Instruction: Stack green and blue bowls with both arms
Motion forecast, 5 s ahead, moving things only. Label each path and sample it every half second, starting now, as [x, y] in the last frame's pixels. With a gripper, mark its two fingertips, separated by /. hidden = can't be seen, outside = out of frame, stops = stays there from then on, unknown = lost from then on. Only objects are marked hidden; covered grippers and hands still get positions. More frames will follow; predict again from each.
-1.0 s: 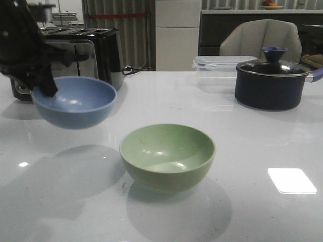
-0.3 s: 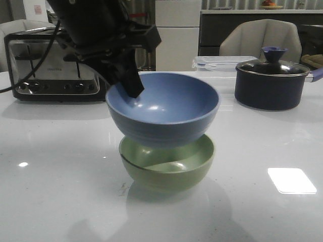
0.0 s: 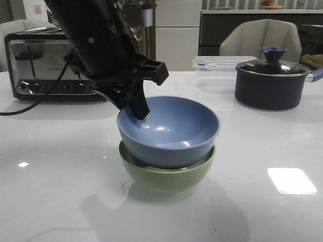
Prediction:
blue bowl: [169, 133] [167, 143] stops
black gripper: [142, 118]/[132, 120] [145, 129]/[133, 130] [150, 66]/[123, 62] [52, 72]/[34, 65] outside outside outside outside outside outside outside

